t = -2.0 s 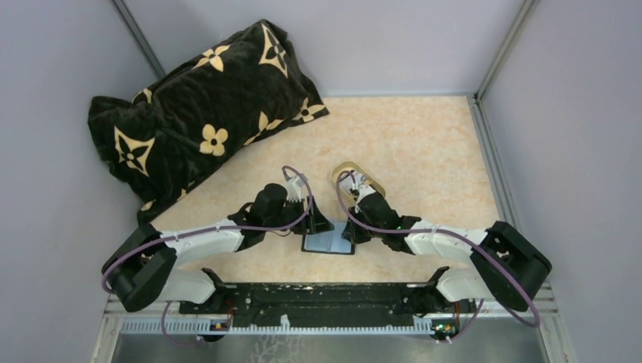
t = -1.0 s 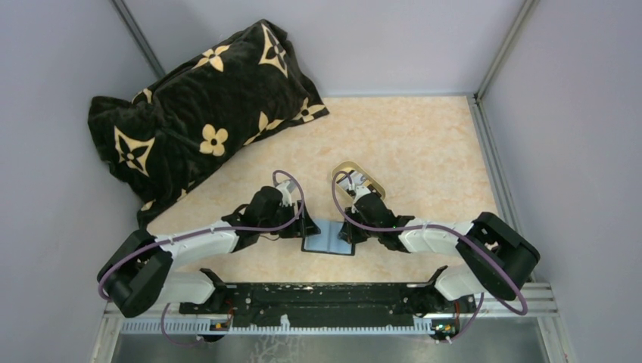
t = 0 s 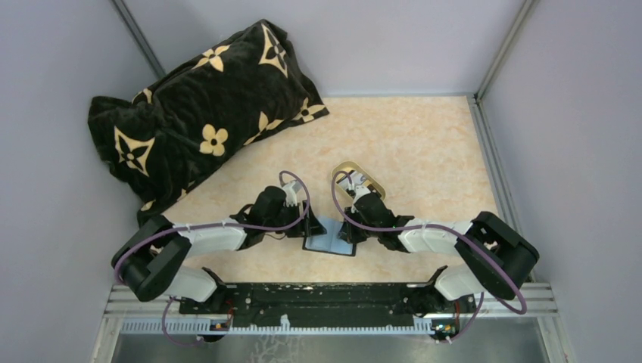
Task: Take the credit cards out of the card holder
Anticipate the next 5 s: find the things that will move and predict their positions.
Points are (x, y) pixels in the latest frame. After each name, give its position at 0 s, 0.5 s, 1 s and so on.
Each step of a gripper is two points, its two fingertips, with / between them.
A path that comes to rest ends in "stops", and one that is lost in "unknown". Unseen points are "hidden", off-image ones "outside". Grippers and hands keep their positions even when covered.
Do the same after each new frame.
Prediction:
robot's left gripper: (313, 232)/(326, 231) (319, 236)/(332, 235) (337, 235)/(346, 236) (339, 235)/(348, 235) (337, 230)/(346, 231) (333, 234)/(343, 235) (315, 233)/(324, 234) (316, 245)/(324, 244) (318, 243)/(325, 242) (306, 233)/(315, 231) (299, 235)/(308, 234)
robot's right gripper: (338, 236)/(338, 236) (338, 236)/(338, 236) (338, 235)/(338, 235) (343, 236)/(343, 236) (347, 232)/(347, 232) (346, 221)/(346, 221) (340, 234)/(341, 234) (334, 238)/(338, 237) (334, 240)/(337, 239) (330, 244)/(332, 244) (320, 247)/(322, 246)

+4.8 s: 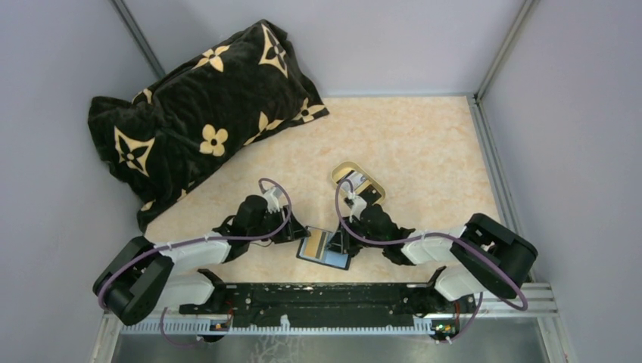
robot's right gripper: (325, 247)/(327, 246) (315, 257)/(318, 256) (319, 264)/(321, 264) (321, 262)/(323, 262) (322, 244)/(324, 243) (320, 247)/(327, 247) (318, 248)/(323, 248) (319, 246)/(324, 247) (318, 243)/(324, 243) (314, 242)/(319, 242) (309, 244)/(313, 244)

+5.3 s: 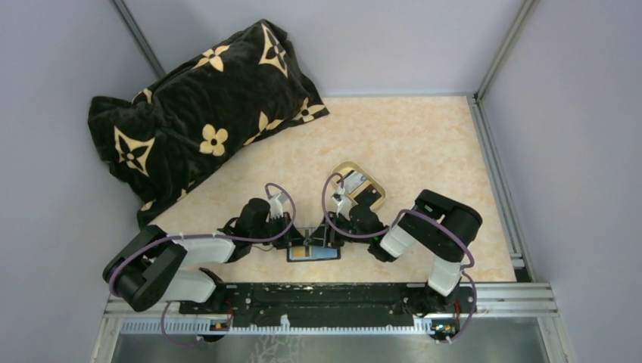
black card holder with blue sleeves: (313, 244) (313, 244) (313, 244) (313, 244) (314, 244) (314, 245) (315, 246) (317, 241) (321, 235) (325, 234) (329, 234)
gold card with black stripe: (301, 243) (301, 243) (301, 243) (301, 242) (302, 241) (302, 240) (303, 239) (305, 237) (308, 236) (312, 235) (317, 235)
robot's left gripper: (308, 243)/(308, 243) (299, 236)/(300, 236) (295, 241)/(295, 241) (290, 244)/(290, 244) (293, 242)/(293, 242) (294, 239)/(294, 239) (297, 236)/(297, 236) (298, 236)/(298, 236) (300, 238)/(300, 238) (303, 237)/(303, 237) (308, 236)/(308, 236)
robot's right gripper: (304, 243)/(309, 243) (307, 243)/(312, 243) (306, 243)/(311, 243) (306, 243)/(311, 243) (306, 243)/(311, 243) (307, 243)/(311, 243) (306, 241)/(311, 241) (305, 240)/(309, 240) (300, 233)/(304, 233) (303, 232)/(308, 233) (312, 232)/(316, 233)

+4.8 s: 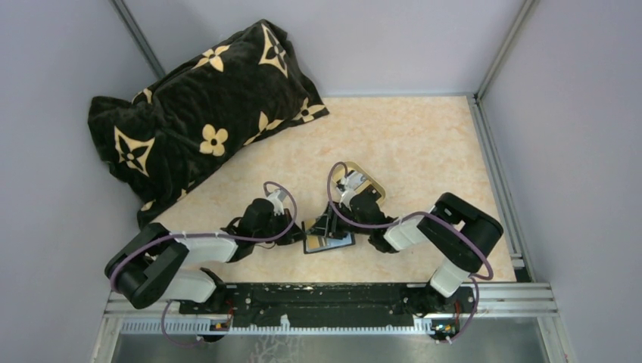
gold card with black stripe: (315, 235) (322, 235) (329, 234) (335, 233) (331, 227) (324, 225) (325, 224) (327, 224) (336, 212) (347, 196) (354, 189)
robot's left gripper: (306, 236)/(306, 236) (309, 236)/(309, 236) (309, 236)/(309, 236) (304, 236)/(313, 235) (308, 232)/(317, 235) (316, 233)/(318, 236) (319, 236)/(319, 236) (317, 230)/(317, 230) (317, 220)/(317, 220) (339, 183)/(339, 183) (344, 187)/(344, 187)
robot's right gripper: (308, 231)/(312, 232) (318, 232)/(322, 233) (328, 232)/(331, 232) (339, 232)/(339, 232) (328, 225)/(328, 225) (323, 224)/(323, 224) (323, 224)/(323, 224) (327, 222)/(327, 222) (330, 225)/(333, 224) (354, 218)/(363, 218) (377, 214)/(390, 216)

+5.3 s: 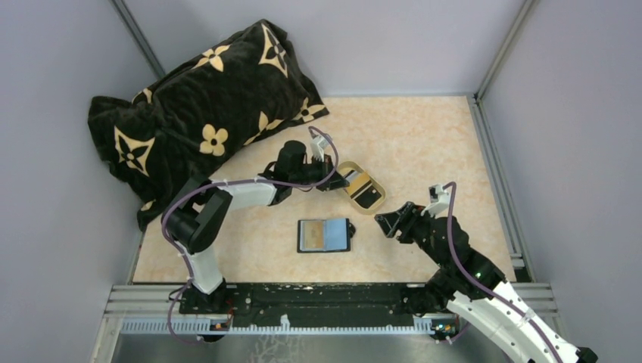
robot's left gripper: (349, 183)/(349, 183) (347, 183)/(353, 185) (325, 172)/(335, 174) (306, 213)/(307, 213) (304, 223)/(305, 223) (300, 226)/(301, 226) (298, 237)/(298, 237) stops
robot's right gripper: (377, 215)/(390, 217) (374, 219)/(387, 220) (357, 226)/(357, 226) (328, 228)/(328, 228) (324, 233)/(324, 233) stops

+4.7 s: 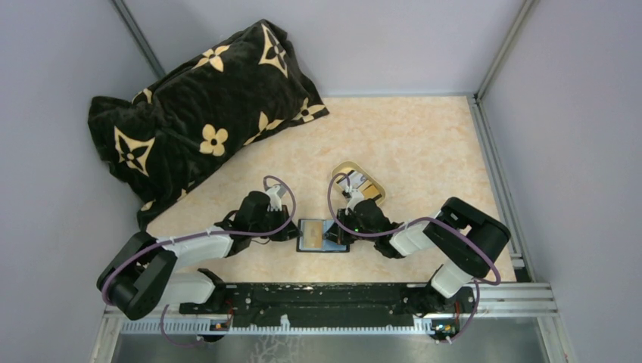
gold credit card: (313, 236) (313, 235) (315, 235) (317, 236) (318, 237) (320, 237) (319, 238) (318, 238) (320, 239) (325, 238) (328, 237)
robot's right gripper: (324, 236)/(324, 236) (324, 237)/(324, 237) (323, 237)/(323, 237) (335, 233)/(335, 233) (335, 232)/(342, 231) (323, 237)/(328, 236) (320, 237)/(323, 237) (315, 241)/(318, 242) (319, 242)/(321, 242) (326, 241)/(326, 241) (337, 239)/(337, 239)

